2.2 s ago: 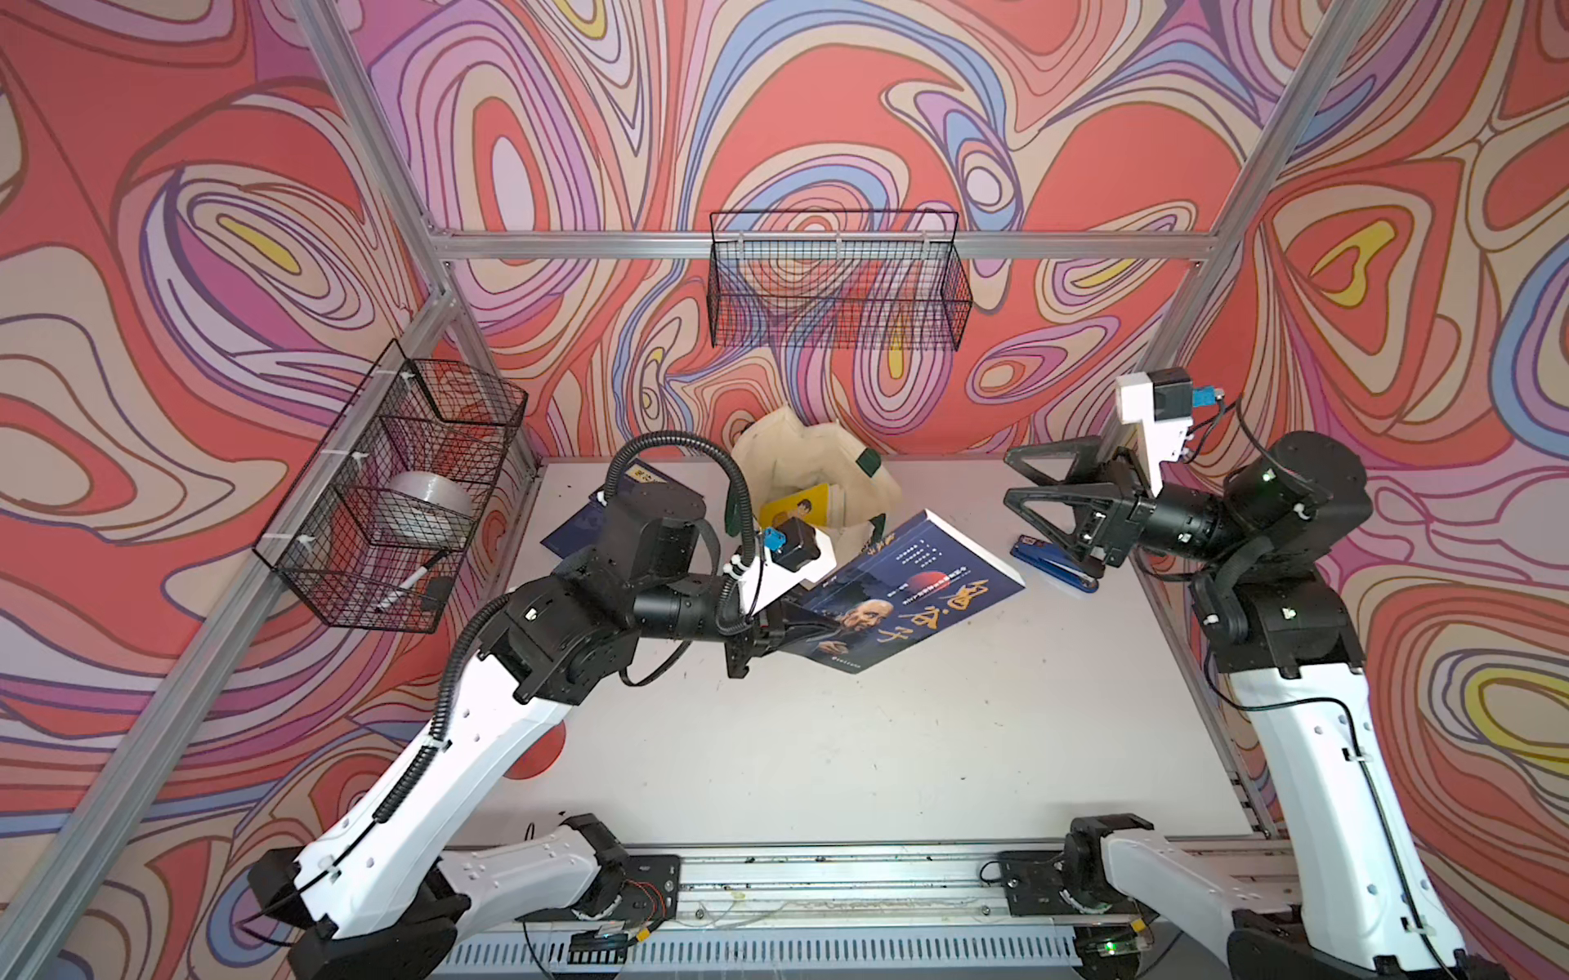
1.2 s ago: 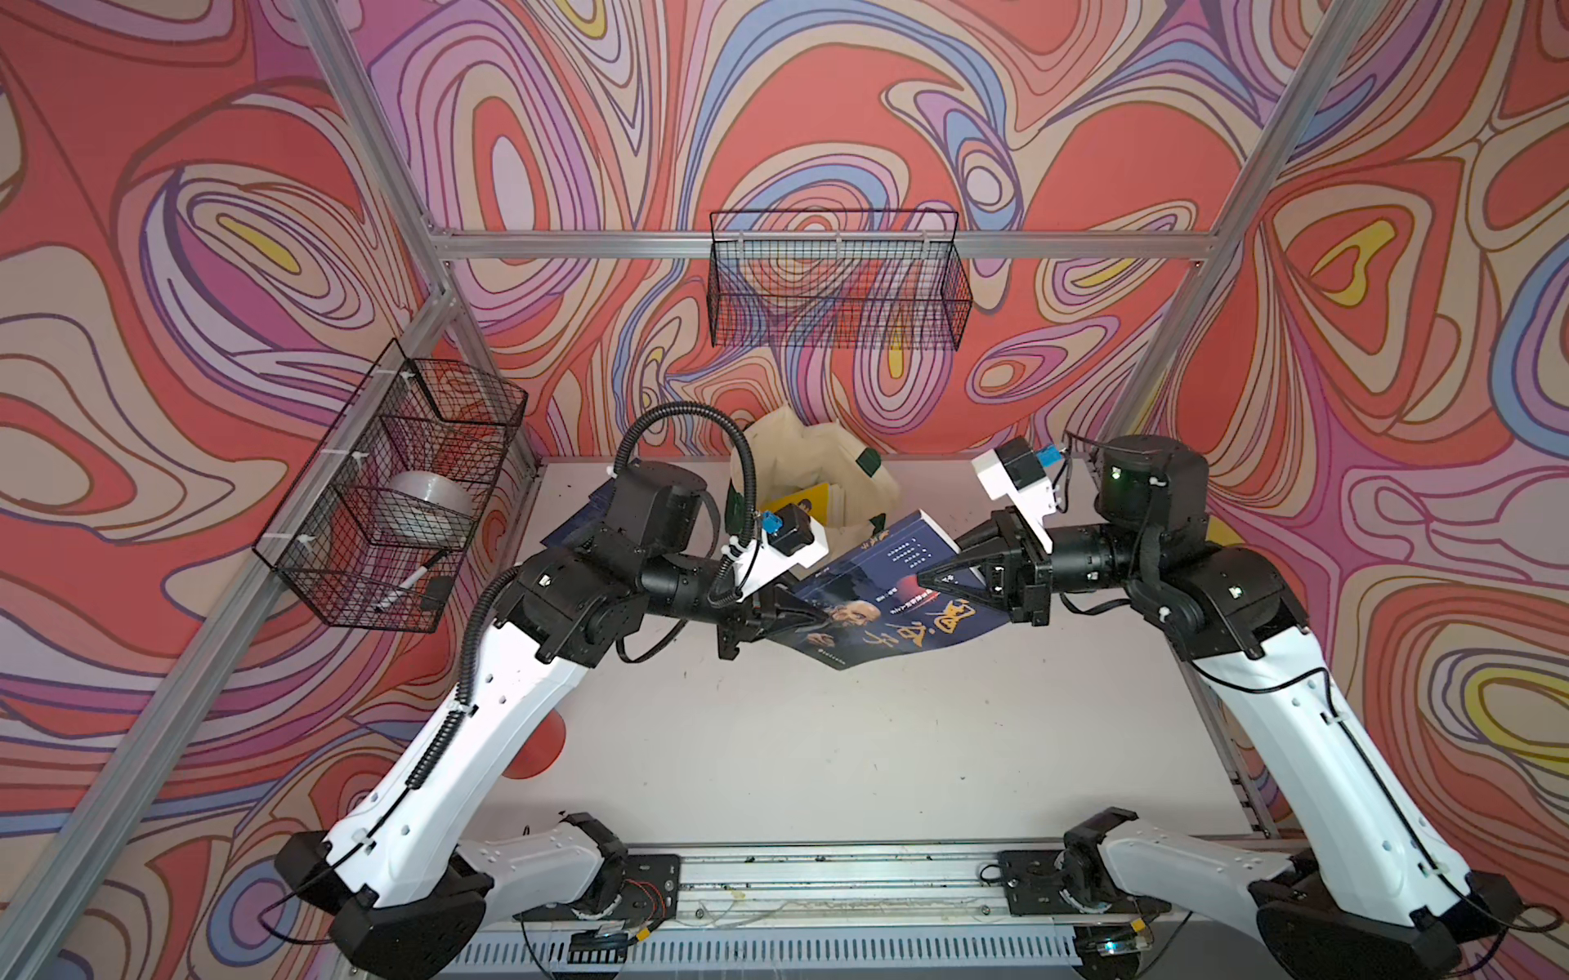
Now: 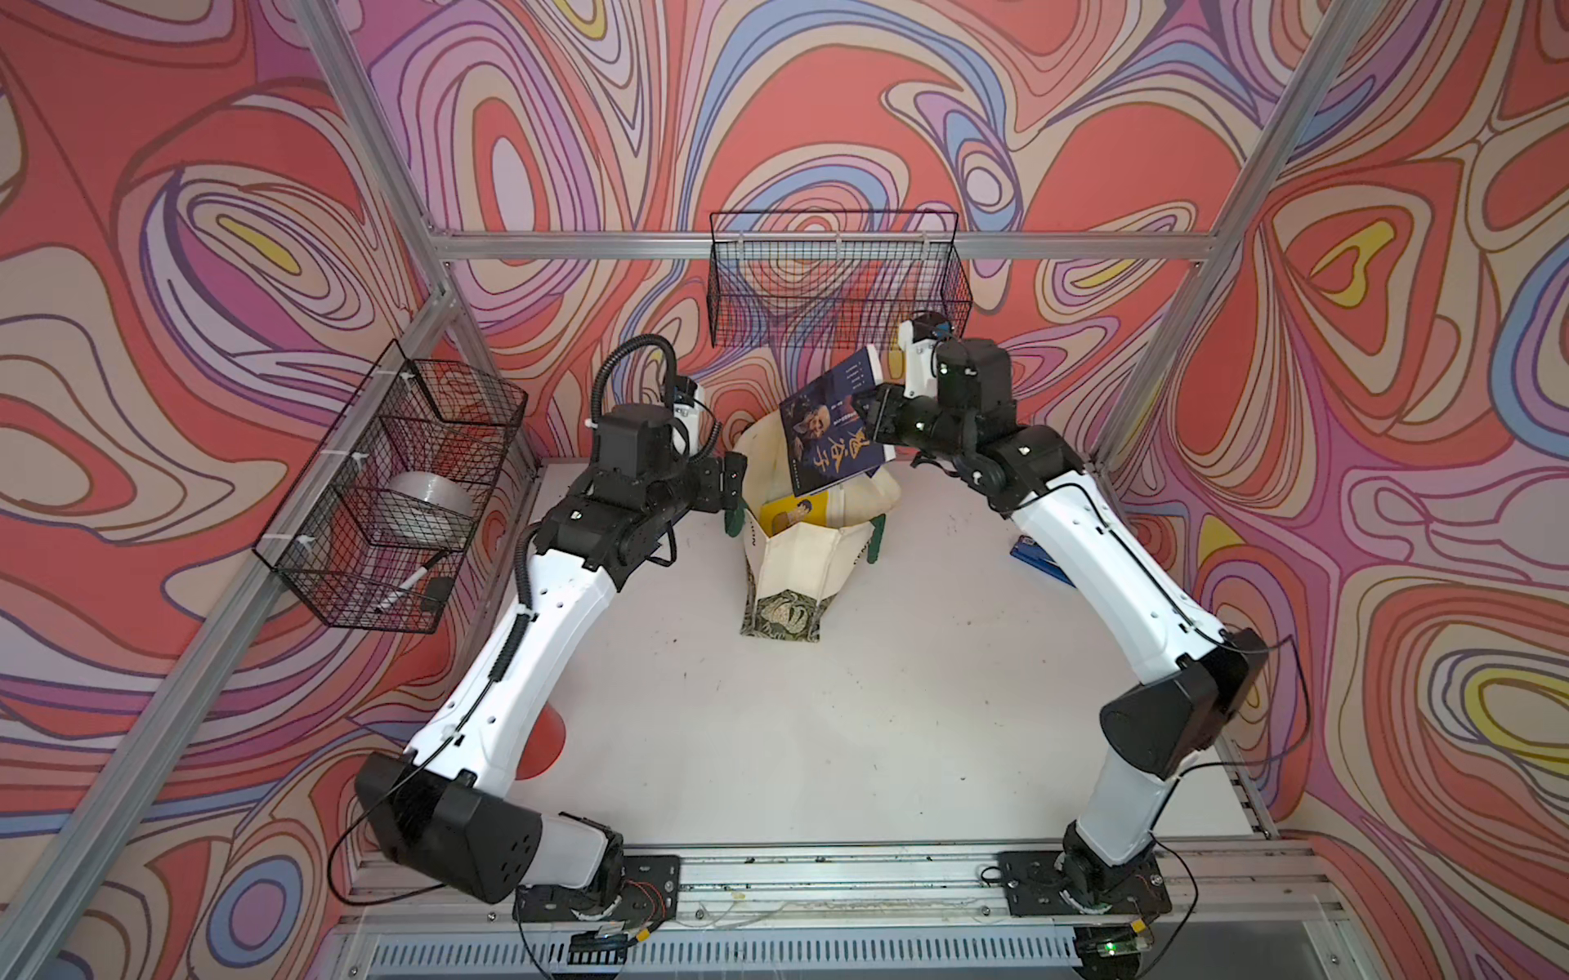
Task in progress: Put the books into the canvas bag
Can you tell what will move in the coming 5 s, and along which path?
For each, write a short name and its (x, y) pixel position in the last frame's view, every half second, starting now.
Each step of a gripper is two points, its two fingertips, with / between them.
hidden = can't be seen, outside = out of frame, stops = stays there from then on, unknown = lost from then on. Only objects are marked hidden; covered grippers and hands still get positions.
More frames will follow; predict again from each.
dark book with portrait cover: (833, 421) (802, 463) (789, 481) (790, 495) (809, 512) stops
robot's left gripper: (684, 452)/(744, 460) (716, 483)/(756, 485) (750, 500)/(777, 503) (742, 500)/(771, 503) (725, 498)/(756, 501) (719, 498)/(762, 503) (718, 468)/(770, 476) (636, 457)/(679, 453) (641, 505)/(676, 503) (611, 533)/(643, 528) (630, 566)/(655, 559)
robot's right gripper: (855, 397)/(862, 398) (819, 435)/(826, 437) (792, 459)/(798, 461) (767, 468)/(788, 474) (801, 424)/(831, 430) (918, 446)/(946, 460) (905, 466)/(930, 479) (933, 453)/(961, 465) (955, 512)/(981, 523) (951, 556)/(976, 566) (950, 550)/(975, 560)

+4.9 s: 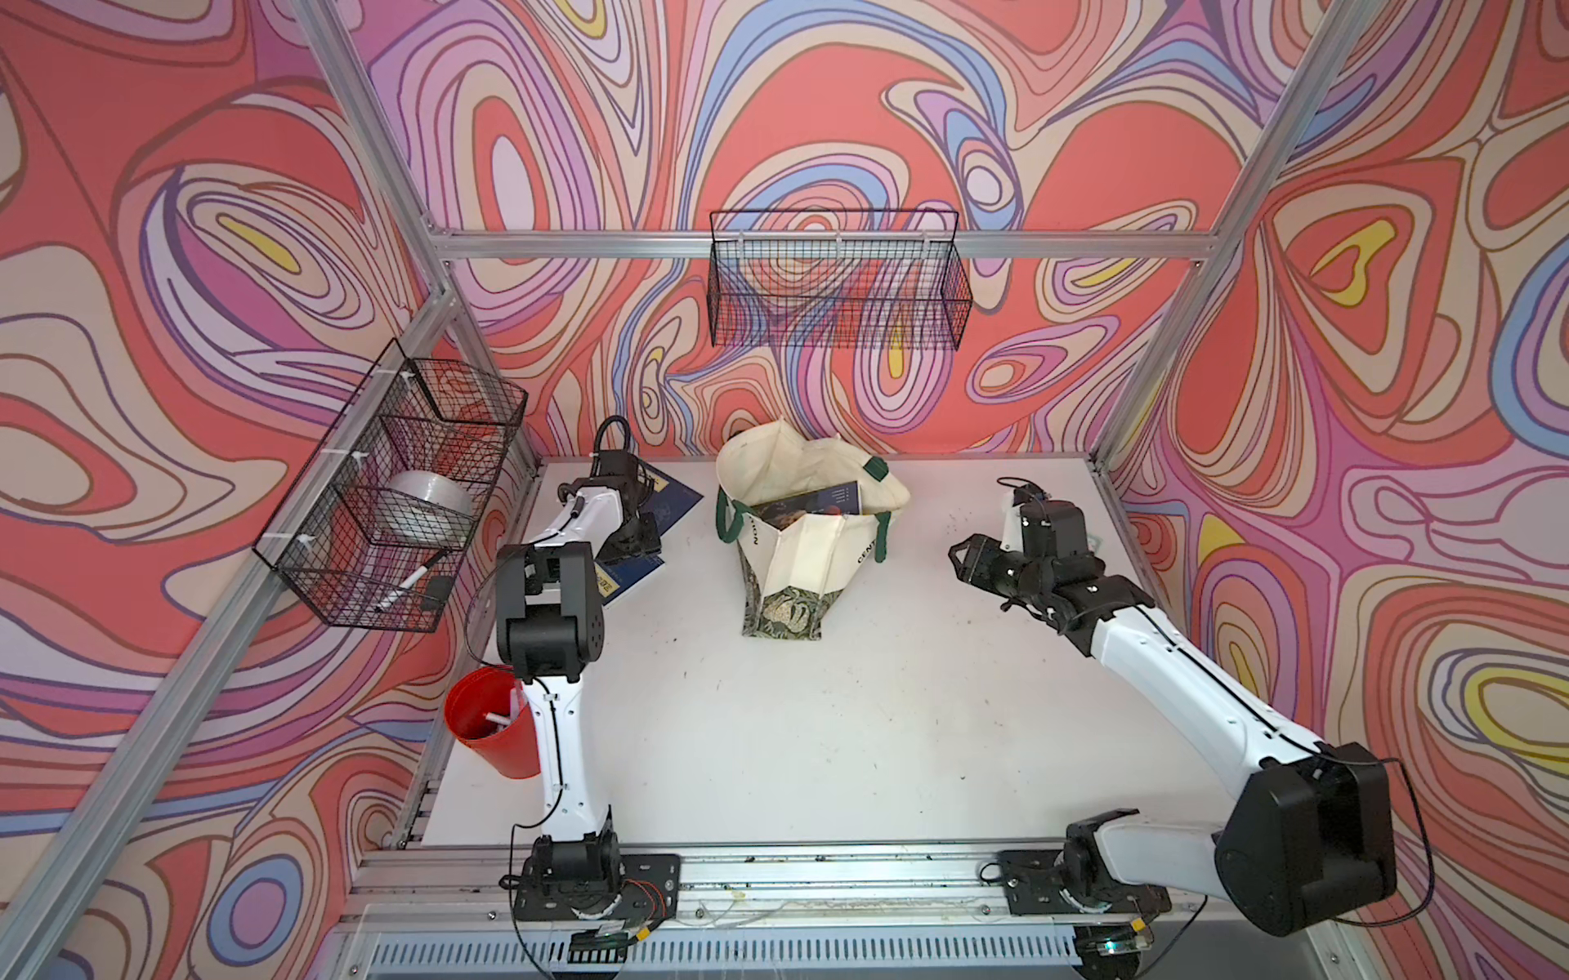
blue book with yellow label: (608, 556) (652, 590) (699, 657) (711, 684) (711, 681) (719, 672) (710, 658) (711, 610) (768, 490) (792, 436) hidden
robot's left gripper: (625, 559)/(652, 552) (670, 593)/(692, 586) (714, 666)/(737, 662) (699, 710)/(745, 704) (657, 718)/(694, 692) (687, 706)/(706, 689) (684, 724)/(703, 706) (664, 659)/(690, 640) (682, 546)/(709, 532) (702, 536)/(727, 523) (693, 553)/(720, 536)
robot's right gripper: (950, 552)/(976, 561) (949, 556)/(974, 565) (925, 599)/(948, 606) (865, 662)/(888, 664) (784, 698)/(808, 700) (740, 692)/(764, 697) (731, 696)/(735, 696) (737, 636)/(741, 634) (836, 441)/(841, 440) (782, 489)/(787, 488) (770, 501)/(775, 500)

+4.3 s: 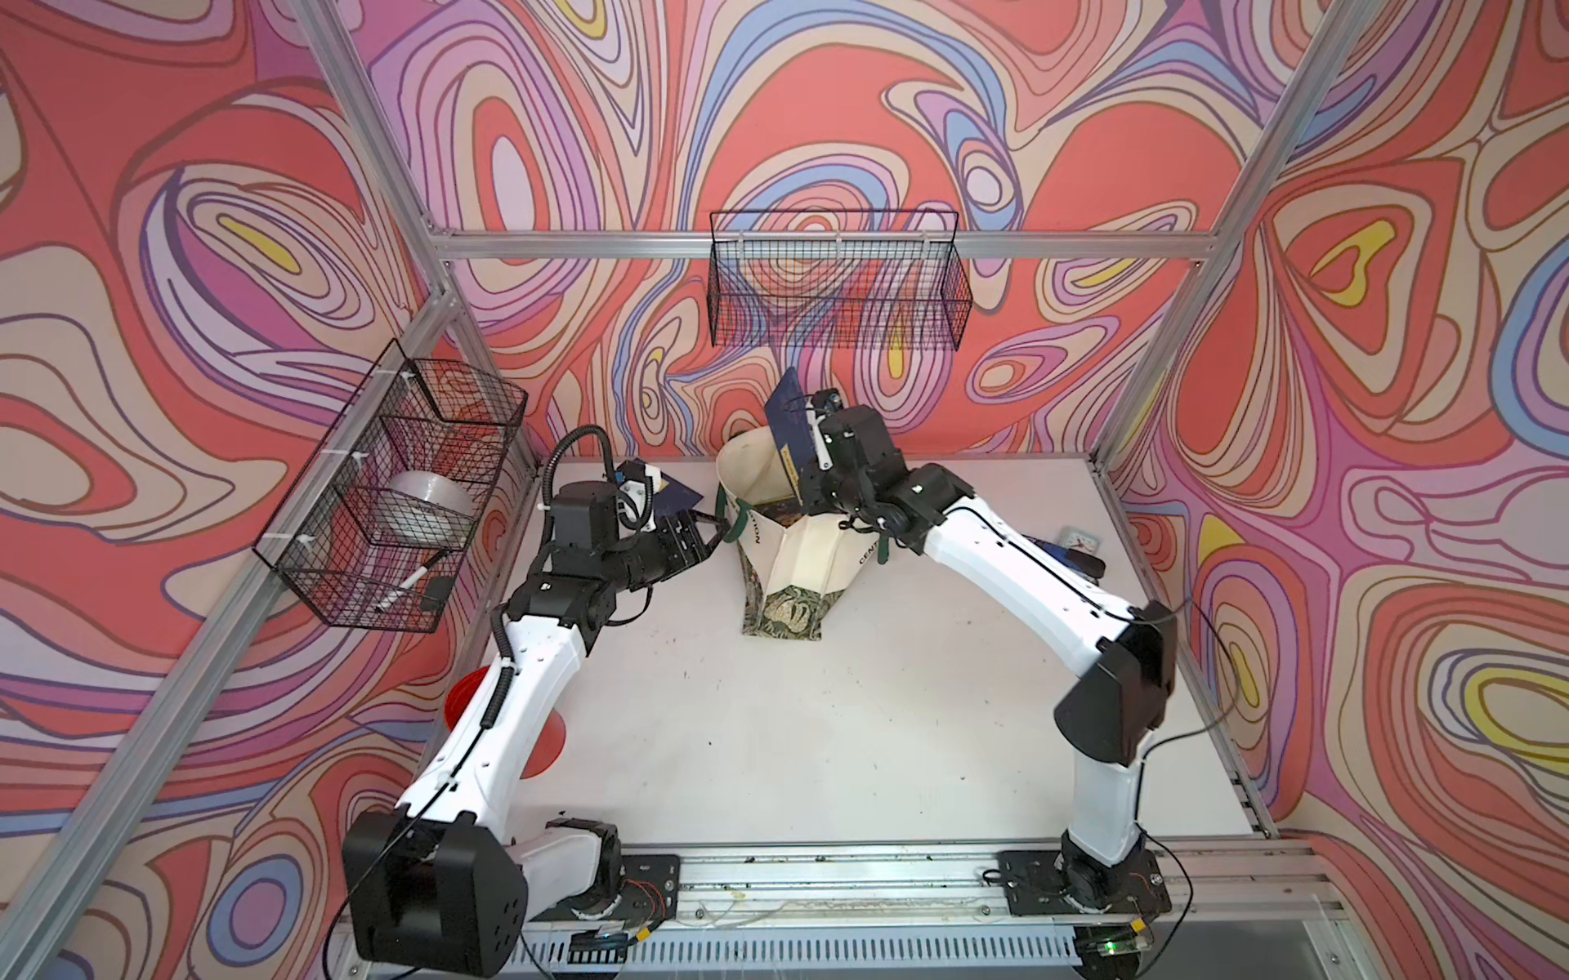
blue book with yellow label: (792, 436) hidden hidden hidden hidden (784, 517) stops
blue book with yellow label: (645, 497) (645, 497) (645, 497) (645, 497) (645, 497) (645, 498) (650, 511) (669, 544) (684, 581) stops
robot's left gripper: (702, 538)/(727, 524) (695, 543)/(722, 528) (694, 540)/(721, 523) (690, 535)/(719, 519) (660, 514)/(697, 503) (663, 503)/(697, 497) (669, 517)/(678, 513) (683, 574)/(685, 573) (709, 637)/(710, 637) (722, 717)/(733, 715) (676, 584)/(697, 577)
robot's right gripper: (809, 471)/(814, 469) (769, 511)/(774, 510) (760, 527)/(765, 525) (749, 522)/(786, 516) (763, 484)/(801, 478) (816, 492)/(855, 484) (834, 499)/(872, 493) (851, 521)/(888, 515) (859, 615)/(892, 612) (847, 632)/(876, 630) (830, 632)/(857, 631)

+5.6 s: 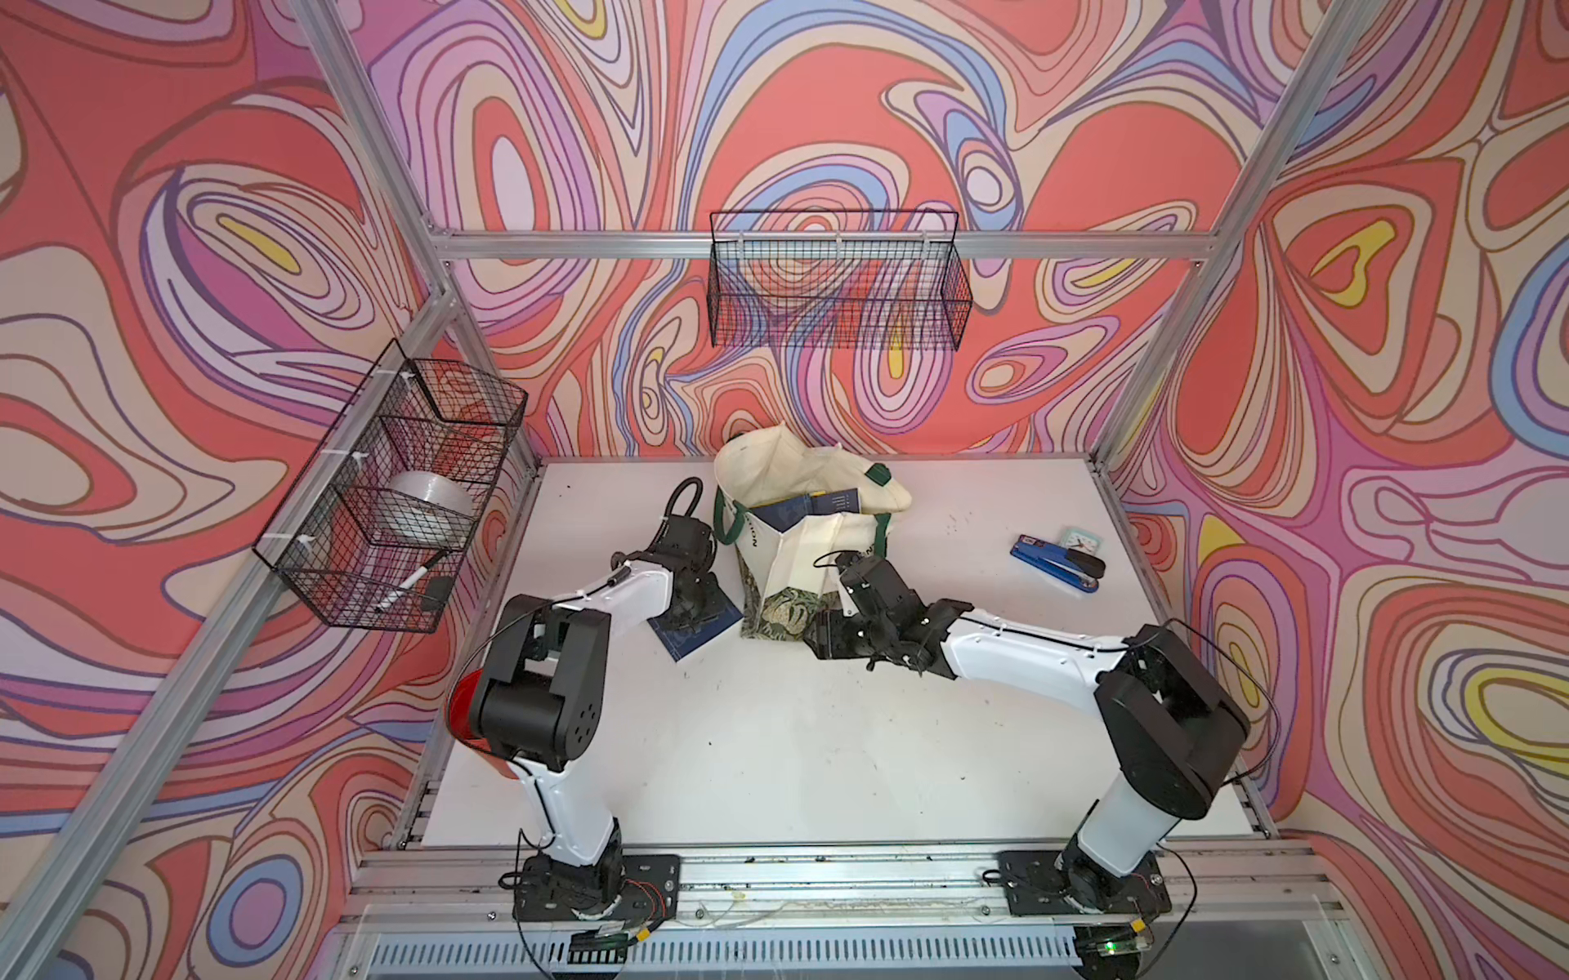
blue book with yellow label: (686, 608) (689, 695) (689, 705) (693, 691) (692, 688) (699, 683) (704, 679) stops
robot's left gripper: (696, 619)/(710, 614) (697, 713)/(715, 706) (641, 727)/(682, 701) (657, 721)/(690, 692) (669, 718)/(694, 693) (643, 735)/(675, 701) (673, 714)/(695, 688) (681, 720)/(697, 696) (655, 727)/(677, 699) (677, 715)/(695, 691) (683, 713)/(695, 691)
robot's right gripper: (804, 635)/(833, 634) (779, 652)/(807, 647) (733, 692)/(758, 685) (722, 694)/(736, 690) (721, 695)/(737, 691) (722, 695)/(738, 690) (733, 682)/(749, 679) stops

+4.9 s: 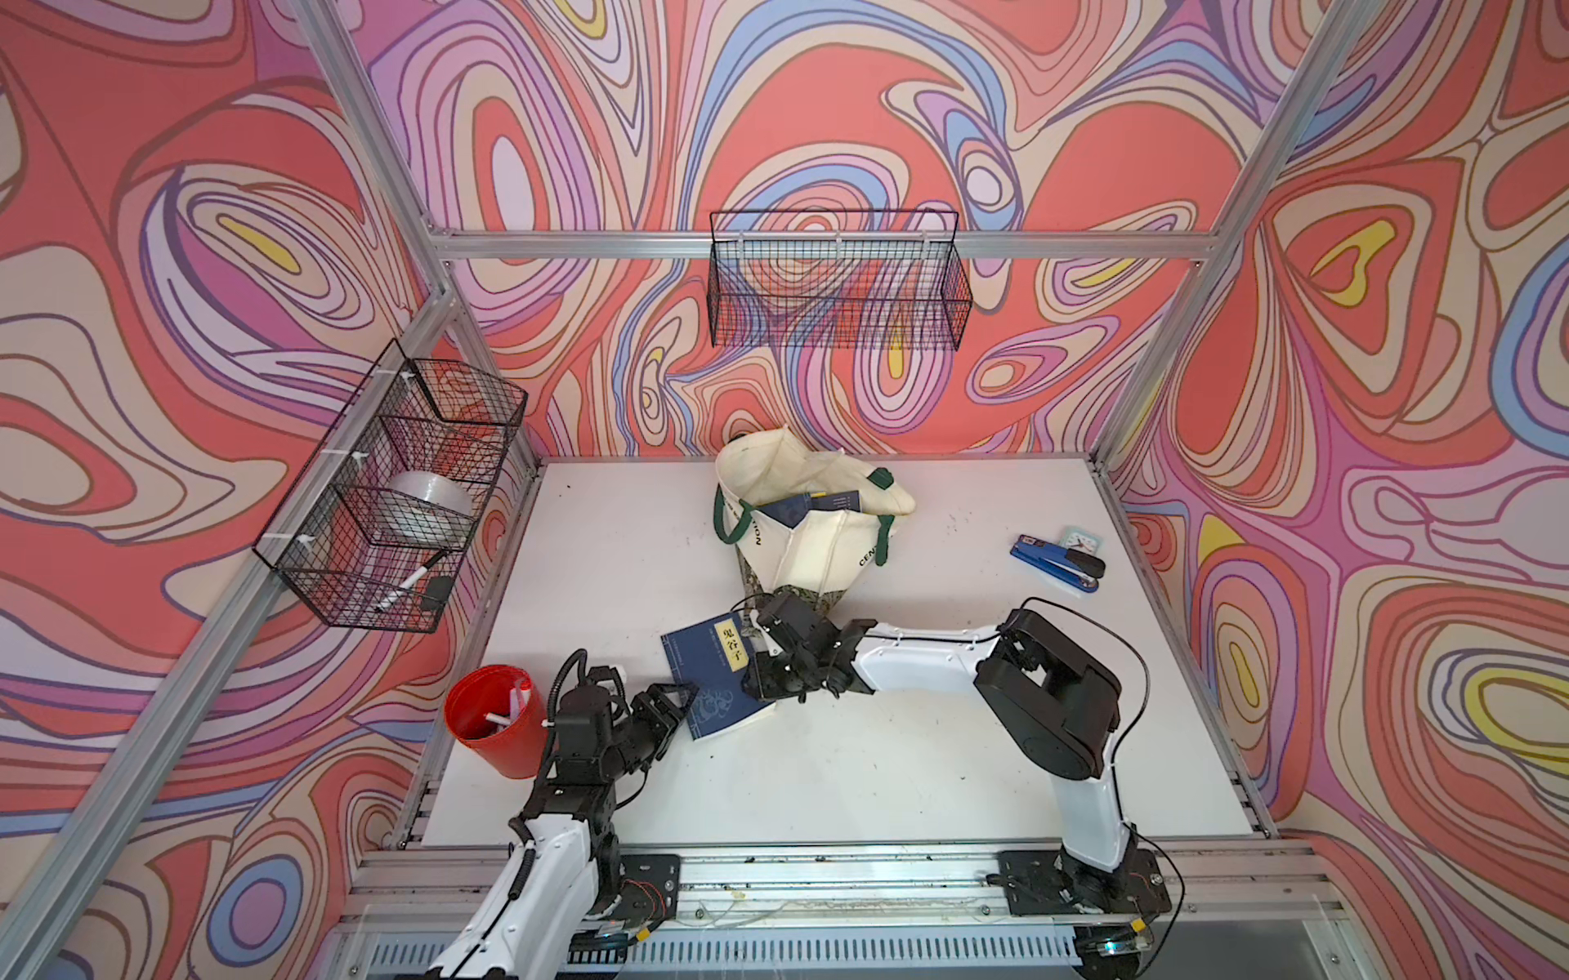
blue book with yellow label: (716, 674) (709, 686) (713, 679) (717, 673) (721, 666) (704, 676) (688, 672) (683, 577) (691, 501) (699, 490) (728, 483)
robot's left gripper: (683, 711)/(695, 688) (670, 727)/(687, 703) (666, 725)/(688, 699) (681, 704)/(695, 680) (682, 697)/(693, 676) (703, 710)/(712, 692) (698, 704)/(701, 701) (680, 606)/(683, 605) (705, 541)/(707, 544) (707, 540)/(708, 542) (698, 531)/(716, 541)
robot's right gripper: (741, 688)/(759, 685) (746, 696)/(757, 693) (741, 707)/(757, 702) (750, 697)/(764, 693) (751, 695)/(766, 691) (736, 704)/(751, 700) (731, 702)/(752, 695) (740, 562)/(783, 535) (761, 526)/(772, 506) (743, 525)/(743, 524) (770, 519)/(772, 518)

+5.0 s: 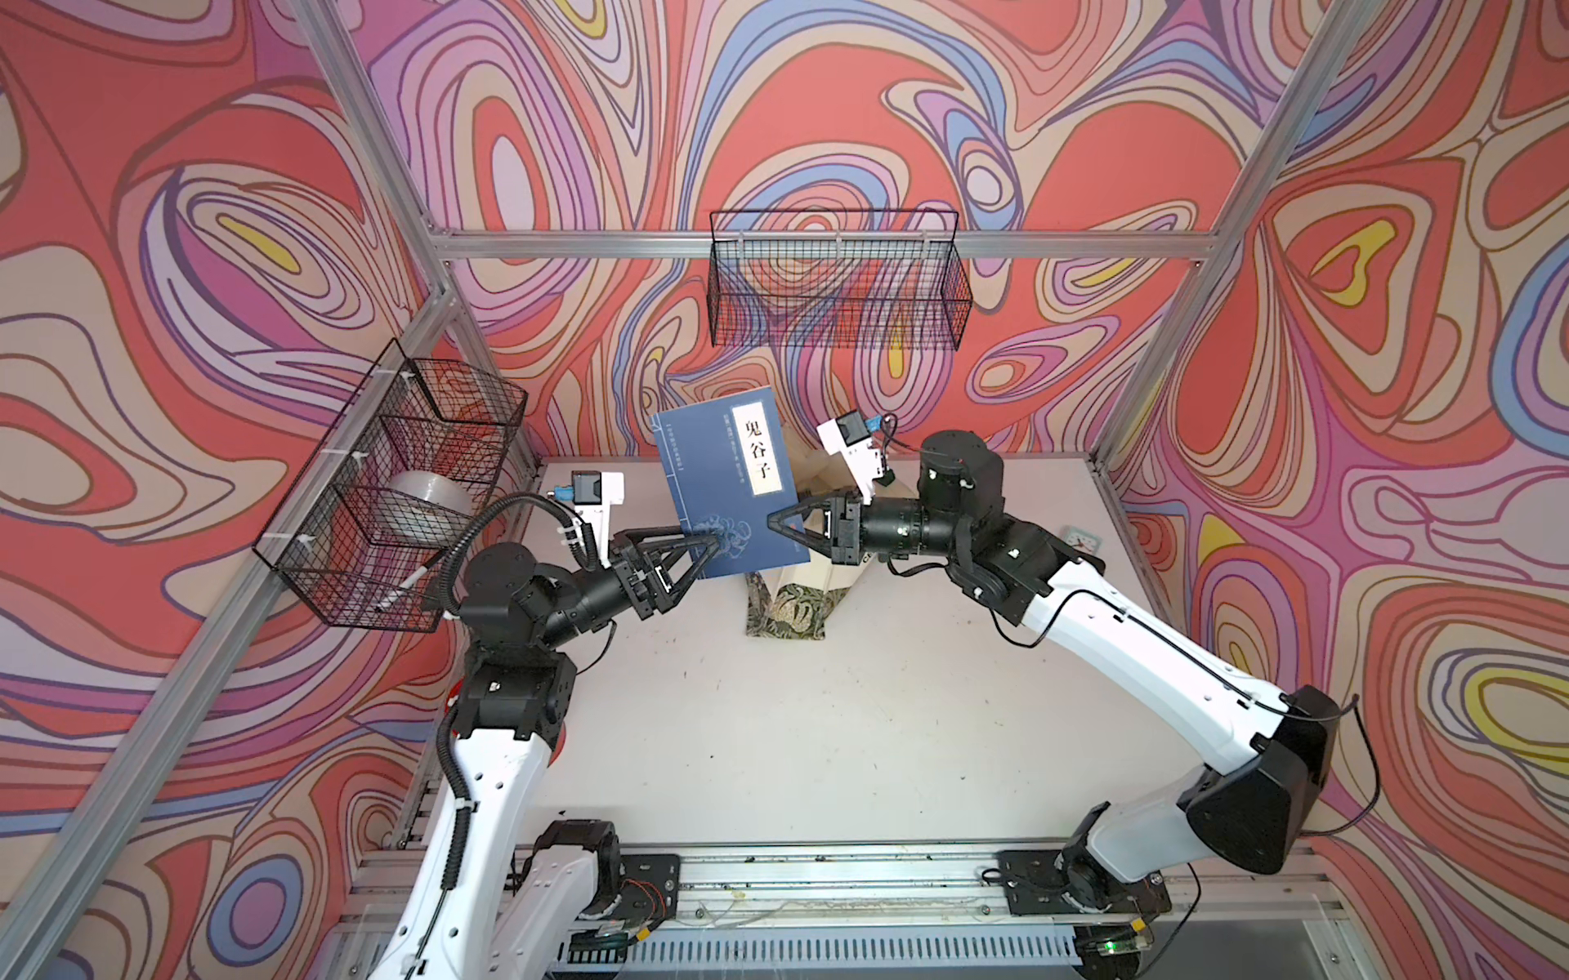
blue book with yellow label: (728, 483) (789, 411) (799, 463) (794, 475) (783, 480) (772, 485) (780, 500) stops
robot's left gripper: (698, 531)/(716, 541) (688, 540)/(714, 540) (691, 564)/(716, 562) (690, 572)/(716, 571) (690, 576)/(716, 574) (688, 578)/(715, 576) (688, 578)/(714, 576) (681, 580)/(709, 577) (657, 596)/(710, 604) (615, 618)/(675, 617) (593, 607)/(655, 605)
robot's right gripper: (770, 519)/(772, 518) (833, 444)/(837, 444) (823, 489)/(827, 488) (820, 499)/(824, 498) (797, 513)/(801, 513) (782, 517)/(790, 518) (783, 472)/(816, 472) (846, 467)/(886, 464) (953, 541)/(1019, 537) (1011, 590)/(1075, 600) (1008, 579)/(1067, 590)

